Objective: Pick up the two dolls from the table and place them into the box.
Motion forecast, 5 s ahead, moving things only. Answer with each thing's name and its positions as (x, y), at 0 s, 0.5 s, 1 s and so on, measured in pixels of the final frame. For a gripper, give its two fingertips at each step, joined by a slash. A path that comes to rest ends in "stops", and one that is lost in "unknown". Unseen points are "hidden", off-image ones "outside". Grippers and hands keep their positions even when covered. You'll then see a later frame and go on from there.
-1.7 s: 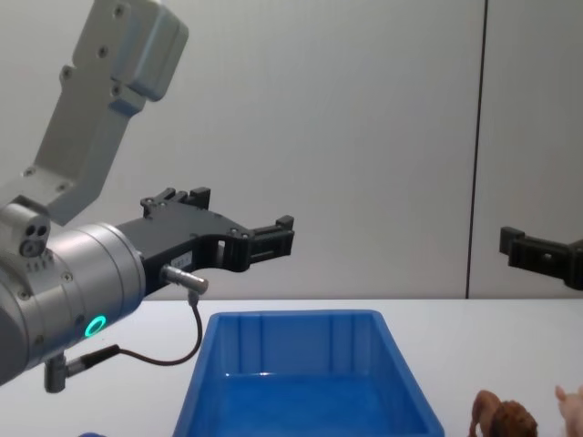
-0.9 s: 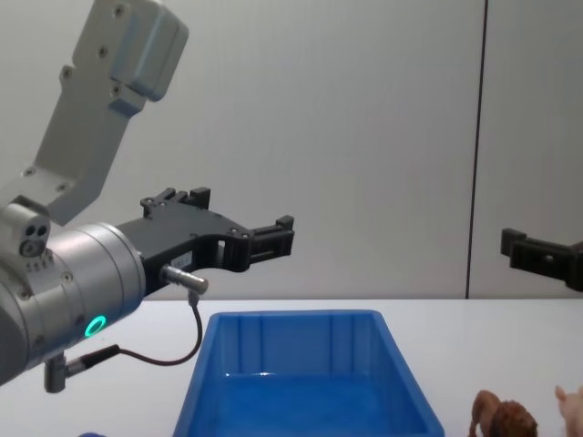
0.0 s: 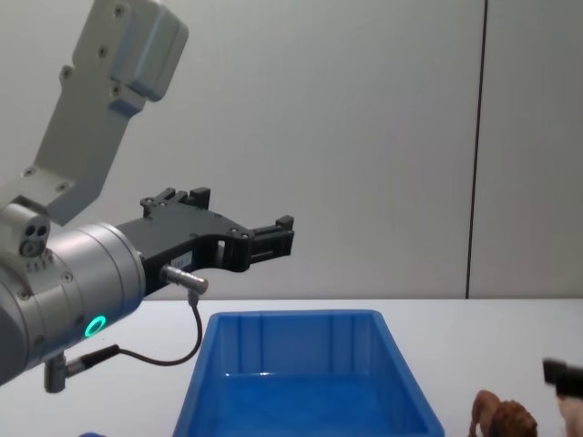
pink toy pig: (577, 412) (574, 410) (571, 408) (563, 366) (506, 307) (448, 248) (330, 389) (254, 434) stops
right gripper: (548, 371)/(581, 360) outside outside (561, 398)/(579, 386) (496, 336)/(517, 324) (432, 274)/(455, 263) (334, 303)/(373, 289) (332, 310)/(391, 285) (396, 325)/(459, 303) (443, 376)/(510, 353) (467, 427)/(531, 415)

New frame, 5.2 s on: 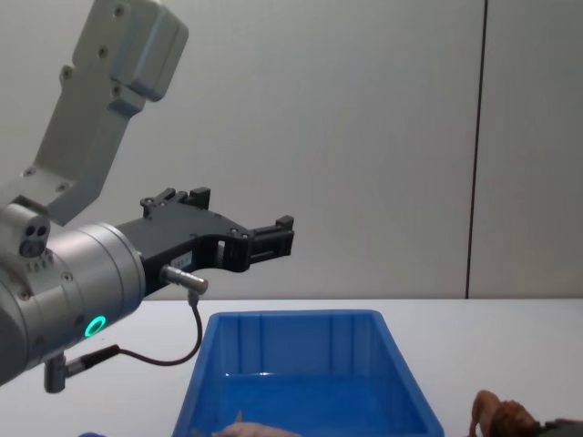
pink toy pig: (254, 434) (254, 434) (254, 434) (254, 434) (245, 435) (236, 435) stops
brown toy lion: (503, 422) (502, 411) (500, 337) (439, 261) (331, 337) (268, 399) (262, 393) stops
left gripper: (286, 229)/(202, 199) (286, 229)/(202, 199) (286, 229)/(202, 199) (286, 229)/(202, 199) (286, 229)/(202, 199) (286, 229)/(202, 199) (286, 229)/(202, 199) (258, 243)/(172, 213) (197, 287)/(106, 262) (136, 363)/(39, 345) (119, 419)/(22, 402)
right gripper: (474, 435)/(533, 435) (483, 435)/(507, 435) (481, 369)/(504, 360) (419, 297)/(443, 288) (359, 289)/(398, 277) (363, 317)/(420, 301) (420, 335)/(482, 319) (458, 343)/(520, 327) (472, 345)/(534, 330) (476, 346)/(538, 330) (477, 346)/(538, 331)

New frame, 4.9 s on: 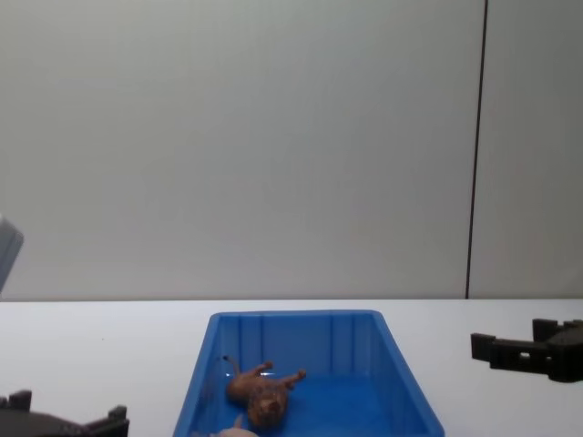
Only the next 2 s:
small blue toy: hidden hidden (93, 429) (118, 378) (146, 319)
left gripper: (119, 419)/(22, 402) outside outside (148, 387)/(99, 379) (172, 329)/(128, 320)

